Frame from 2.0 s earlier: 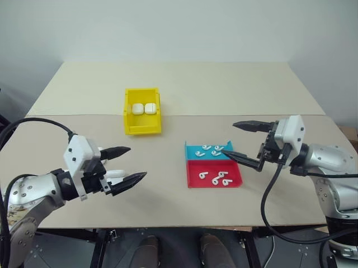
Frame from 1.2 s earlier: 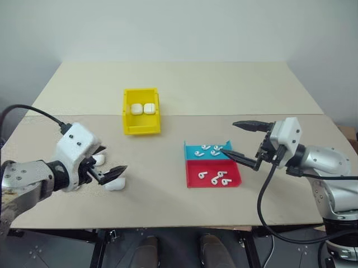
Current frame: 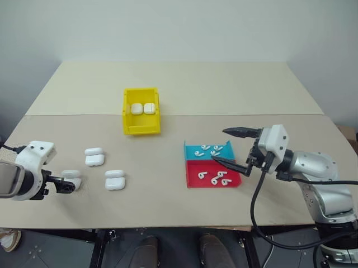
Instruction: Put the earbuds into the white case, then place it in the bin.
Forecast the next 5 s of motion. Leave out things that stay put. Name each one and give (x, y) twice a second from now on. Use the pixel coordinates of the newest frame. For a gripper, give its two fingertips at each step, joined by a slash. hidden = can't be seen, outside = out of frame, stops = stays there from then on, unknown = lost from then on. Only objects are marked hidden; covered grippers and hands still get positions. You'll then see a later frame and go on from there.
left gripper: (56, 183)/(75, 188) (63, 183)/(83, 186) (64, 180)/(85, 181) (64, 183)/(85, 184) (65, 186)/(88, 186) (68, 184)/(92, 183) (68, 182)/(92, 180) (67, 178)/(90, 176) (67, 181)/(89, 181) (67, 179)/(90, 178) (59, 180)/(81, 179)

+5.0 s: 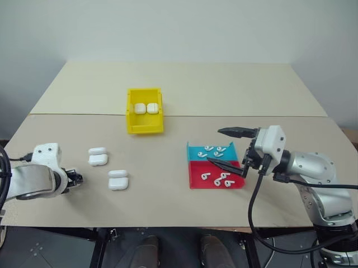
white earbud case: (67, 179) (75, 118) (143, 111) (180, 117) (186, 128) (187, 130) (186, 131) (187, 130) (186, 128) (196, 119) (200, 116)
white earbud: (229, 183) (229, 183) (229, 183) (229, 183) (229, 183) (229, 183) (229, 183) (229, 179) (228, 169) (223, 110) (211, 97)
left gripper: (59, 180)/(81, 179) (66, 121)/(91, 127) (138, 109)/(156, 128) (177, 112)/(191, 138) (182, 122)/(196, 148) (183, 125)/(197, 151) (183, 126)/(197, 152) (183, 125)/(197, 151) (182, 123)/(197, 149) (193, 116)/(206, 138) (198, 113)/(209, 134)
right gripper: (218, 131)/(206, 158) (221, 135)/(211, 159) (226, 146)/(224, 165) (228, 158)/(229, 171) (230, 173)/(231, 186) (228, 177)/(229, 188) (227, 179)/(227, 188) (227, 176)/(227, 183) (225, 164)/(226, 173) (223, 104)/(218, 112) (211, 92)/(205, 99)

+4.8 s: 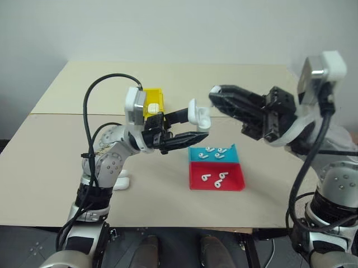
white earbud case: (200, 115) (201, 117) (200, 119) (196, 116) (189, 122) (186, 126) stops
white earbud: (214, 94) (206, 103) (204, 113) (200, 111) (193, 117) (190, 120) (190, 119) (188, 118) stops
left gripper: (197, 113)/(209, 133) (198, 114)/(210, 135) (198, 116)/(208, 138) (193, 112)/(205, 135) (186, 118)/(198, 141) (183, 121)/(196, 143) stops
right gripper: (215, 88)/(209, 95) (206, 97)/(200, 104) (209, 98)/(200, 115) (233, 75)/(220, 100) (224, 136)/(223, 155) (215, 154)/(219, 169) (215, 145)/(218, 154) (216, 148)/(218, 155) (215, 150)/(217, 157) stops

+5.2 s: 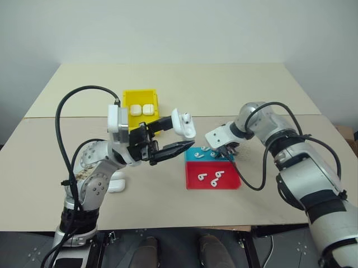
white earbud case: (184, 125) (184, 125) (183, 122) (186, 117) (189, 116) (190, 117) (199, 125) (210, 134) (193, 111) (140, 61) (144, 94)
white earbud: (186, 119) (186, 119) (185, 117) (190, 113) (193, 111) (193, 113) (202, 120) (213, 129) hidden hidden hidden
white earbud: (214, 155) (214, 155) (217, 128) (209, 109) (201, 111) (195, 121) (203, 129) (214, 138) hidden hidden hidden
left gripper: (181, 119)/(195, 142) (180, 120)/(194, 142) (179, 118)/(193, 140) (183, 114)/(196, 135) (186, 112)/(198, 133) (187, 114)/(197, 134) (197, 120)/(206, 140) (208, 127)/(216, 147) (188, 106)/(201, 123) (130, 63)/(152, 66) (128, 83)/(152, 83)
right gripper: (213, 151)/(215, 157) (212, 152)/(213, 158) (217, 125)/(215, 132) (210, 106)/(205, 113) (201, 107)/(195, 121) (195, 116)/(189, 141) (195, 116)/(191, 130) (195, 116)/(194, 119) (208, 112)/(207, 114) (208, 112)/(206, 114) (199, 113)/(198, 116)

